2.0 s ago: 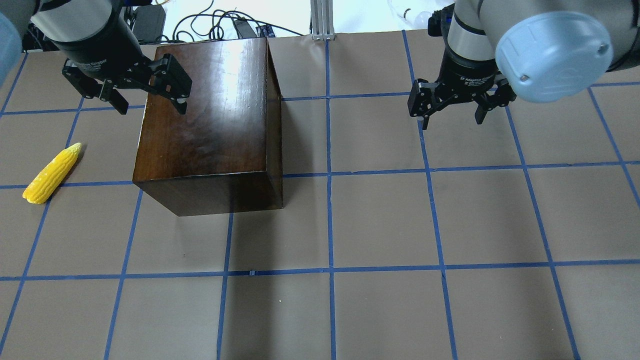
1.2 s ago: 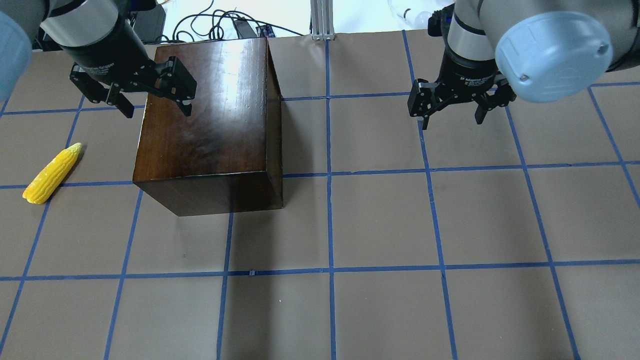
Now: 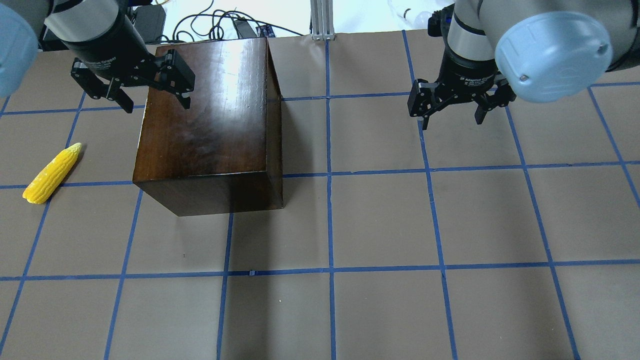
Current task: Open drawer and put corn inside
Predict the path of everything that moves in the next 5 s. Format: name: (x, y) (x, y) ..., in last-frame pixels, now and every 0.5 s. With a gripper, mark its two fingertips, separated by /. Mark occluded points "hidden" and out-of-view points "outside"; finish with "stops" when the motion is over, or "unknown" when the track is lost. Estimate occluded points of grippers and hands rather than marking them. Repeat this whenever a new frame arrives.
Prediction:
robot's left gripper: (135, 109)/(187, 105) (116, 106)/(164, 104) (77, 111)/(117, 104) (75, 121)/(109, 113) (91, 126)/(122, 117) (104, 125)/(131, 115) (107, 128)/(135, 117) (113, 130)/(139, 118) (117, 130)/(142, 118) (121, 131)/(145, 120) (125, 130)/(149, 119)

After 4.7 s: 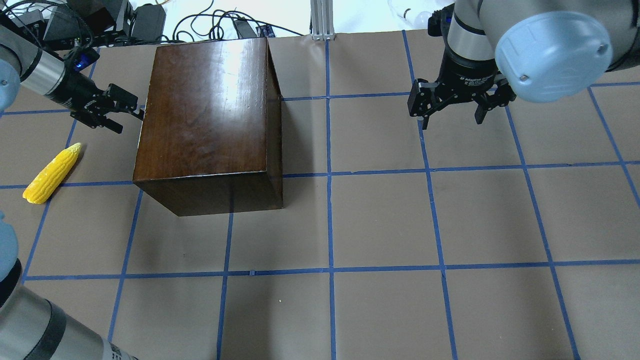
wooden drawer with white handle: hidden hidden hidden hidden (193, 128) (189, 128) (183, 128) (177, 129) (172, 129) (166, 130) (156, 131)
robot's left gripper: (124, 130)/(147, 119) (127, 132)/(150, 120) (130, 134)/(153, 123) (130, 135)/(153, 124) (127, 137)/(151, 126) (120, 138)/(145, 128) (113, 138)/(140, 129) (106, 138)/(134, 130) (101, 139)/(130, 132) (93, 140)/(122, 133) (82, 144)/(111, 136)

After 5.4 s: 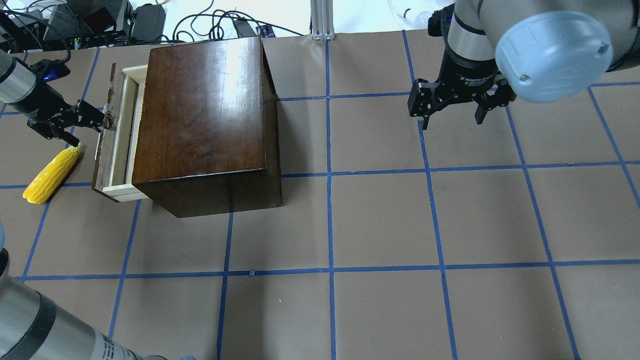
robot's left gripper: (80, 144)/(109, 136) (75, 145)/(105, 137) (70, 146)/(100, 138) (70, 146)/(99, 138) (69, 146)/(99, 137) (56, 134)/(87, 125) (28, 131)/(60, 127) (13, 145)/(45, 146) (24, 156)/(56, 158) (28, 168)/(60, 169) (32, 172)/(63, 173)

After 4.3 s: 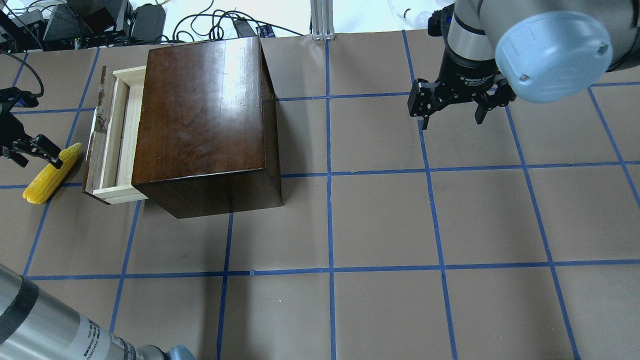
yellow corn cob: (52, 174) (52, 174) (52, 174) (51, 174) (49, 173) (47, 172) (39, 166) (26, 149) (30, 116) (54, 93) (87, 95)
robot's left gripper: (27, 164)/(59, 166) (30, 171)/(61, 172) (35, 172)/(66, 174) (37, 176)/(65, 178) (46, 178)/(59, 179) (47, 178)/(57, 179) (39, 172)/(49, 173) (21, 154)/(31, 155) (23, 119)/(34, 121) (60, 96)/(72, 96) (93, 99)/(104, 97)

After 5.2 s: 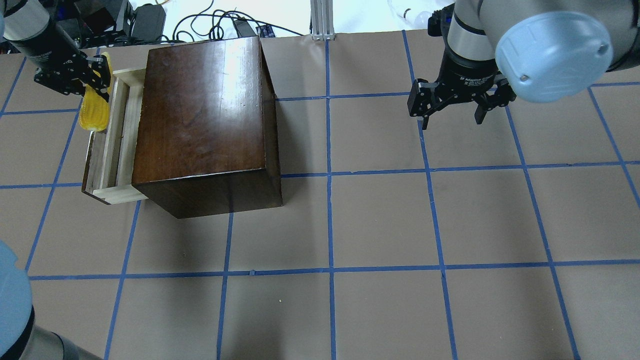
yellow corn cob: (97, 95) (105, 104) (114, 113) (120, 119) (125, 124) stops
robot's left gripper: (97, 103)/(108, 100) (109, 118)/(120, 116) (103, 118)/(131, 110) (88, 112)/(127, 101) (83, 96)/(126, 87) (129, 90)/(177, 86) (141, 105)/(195, 104) (130, 89)/(185, 87) (121, 84)/(175, 81) (120, 87)/(174, 84) (126, 90)/(179, 87)

